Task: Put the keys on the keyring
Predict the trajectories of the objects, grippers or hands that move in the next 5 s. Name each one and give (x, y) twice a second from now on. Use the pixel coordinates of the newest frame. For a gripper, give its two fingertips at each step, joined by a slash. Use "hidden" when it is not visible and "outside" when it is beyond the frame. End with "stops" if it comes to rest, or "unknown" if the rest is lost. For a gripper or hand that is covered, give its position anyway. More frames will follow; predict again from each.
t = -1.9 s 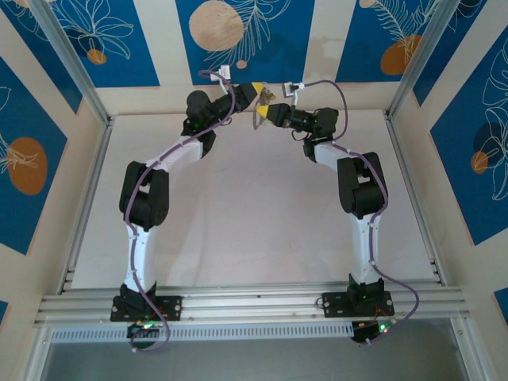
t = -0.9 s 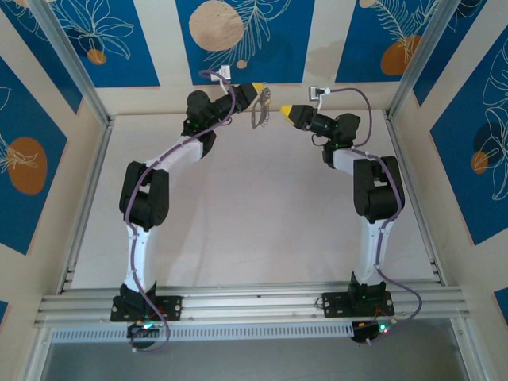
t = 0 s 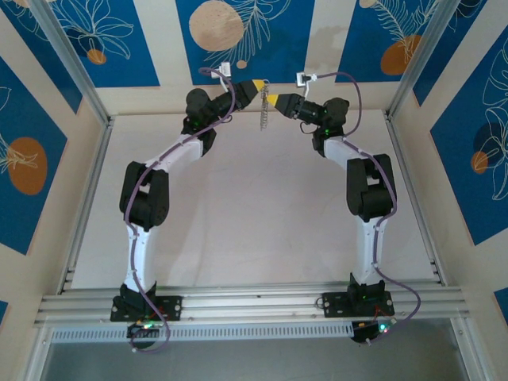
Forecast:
metal key organizer with rings: (264, 107) (260, 105) (256, 104) (260, 107) (265, 111) (269, 115) (271, 114) (270, 116) (269, 125) (272, 136) (272, 138)
yellow-headed key: (267, 99) (262, 100) (258, 102) (263, 102) (268, 103) (270, 106) (272, 106) (272, 108) (271, 117) (275, 127) (275, 129)
robot's left gripper: (264, 83)/(264, 83) (264, 83)/(264, 83) (264, 84)/(264, 84) (265, 86)/(265, 86) (266, 88)/(266, 88) (269, 91)/(269, 91) (269, 91)/(269, 91) (269, 91)/(269, 91) (266, 95)/(267, 95) (263, 104)/(264, 105) (265, 111)/(265, 112)
robot's right gripper: (267, 97)/(266, 97) (264, 99)/(264, 99) (258, 102)/(258, 102) (273, 115)/(273, 117) (285, 88)/(286, 89) (276, 88)/(278, 90) (273, 88)/(274, 90) (272, 90)/(272, 90) (273, 103)/(273, 103) (274, 111)/(274, 111) (274, 112)/(274, 112)

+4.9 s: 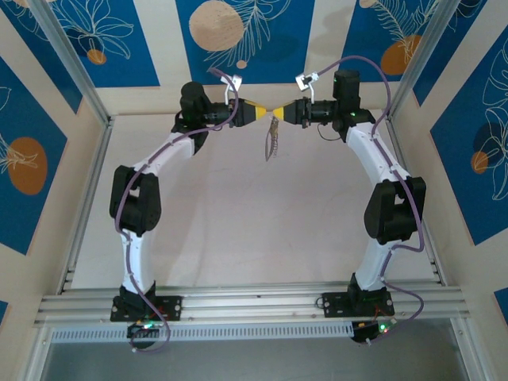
robot's left gripper: (265, 109)/(265, 111) (267, 111)/(267, 113) (272, 114)/(271, 115) (272, 114)/(272, 114) (274, 116)/(274, 116) (270, 110)/(270, 110) stops
robot's right gripper: (274, 112)/(274, 112) (274, 113)/(274, 112) (271, 113)/(271, 113) (271, 112)/(271, 112) (286, 107)/(288, 106) (279, 135)/(284, 133) (276, 142)/(283, 139) (279, 144)/(286, 140) (282, 142)/(288, 138) (276, 132)/(281, 126) (273, 127)/(278, 122)

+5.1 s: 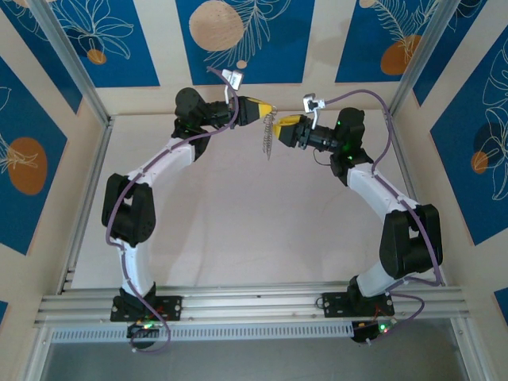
robot's right gripper: (273, 127)/(278, 121) (272, 128)/(276, 121) (272, 127)/(274, 122) (274, 132)/(275, 128) (275, 131)/(278, 124) (281, 126)/(285, 120) (283, 127)/(287, 122) (278, 130)/(281, 126) stops

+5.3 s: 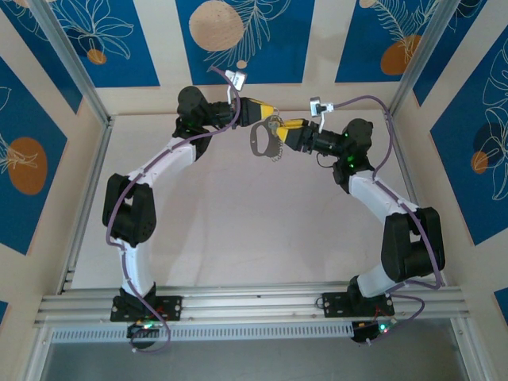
metal key organizer with rings: (268, 138) (271, 138) (271, 138) (270, 138) (269, 138) (270, 140) (271, 142) (273, 144) (275, 147) (276, 149) (277, 150)
yellow-headed key: (275, 127) (274, 127) (274, 126) (274, 126) (275, 126) (279, 126) (284, 127) (285, 126) (285, 127) (286, 131) (286, 132)
robot's left gripper: (274, 110)/(274, 110) (274, 110)/(274, 110) (274, 110)/(274, 110) (274, 110)/(274, 110) (274, 110)/(274, 110) (273, 111)/(273, 111) (274, 115)/(274, 115) (276, 121)/(276, 121) (277, 123)/(277, 123) stops

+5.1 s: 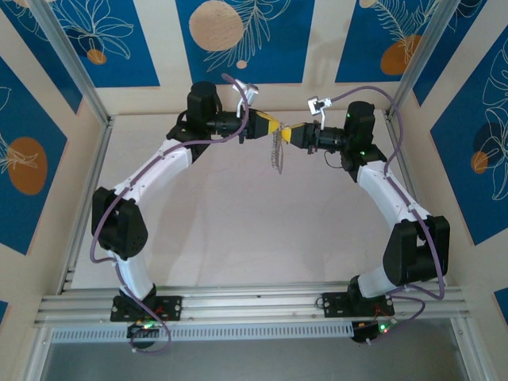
metal key organizer with rings: (277, 151) (279, 149) (283, 145) (274, 143) (264, 141) (263, 142) (262, 147) (258, 147) (253, 146) (248, 147) (245, 149)
yellow-headed key: (286, 132) (288, 129) (291, 126) (281, 126) (272, 126) (264, 142) (256, 150) (247, 147) (237, 142) (227, 143) (218, 153)
robot's left gripper: (279, 125)/(279, 125) (279, 124)/(279, 124) (275, 127)/(277, 132) (248, 117)/(252, 123) (237, 119)/(242, 124) (236, 116)/(241, 121) (236, 118)/(241, 122) (236, 122)/(241, 126) stops
robot's right gripper: (282, 132)/(282, 132) (285, 128)/(285, 127) (288, 126)/(288, 126) (281, 136)/(282, 136) (268, 126)/(268, 126) (260, 140)/(260, 141) (253, 149)/(253, 149) (240, 148)/(240, 148) (234, 140)/(234, 140) (230, 143)/(230, 143) (213, 152)/(217, 155)

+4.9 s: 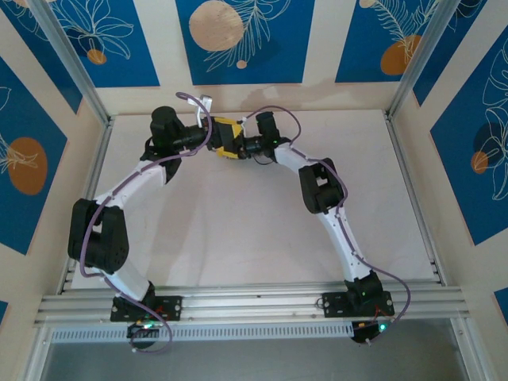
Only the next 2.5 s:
robot's left gripper: (236, 123)/(240, 127) (234, 122)/(238, 125) (201, 121)/(219, 125) (152, 163)/(182, 165) (148, 187)/(176, 188) (158, 185)/(184, 189)
robot's right gripper: (218, 149)/(221, 152) (212, 153)/(216, 157) (258, 139)/(265, 144) (302, 132)/(320, 138) (324, 167)/(349, 171) (321, 183)/(346, 182)

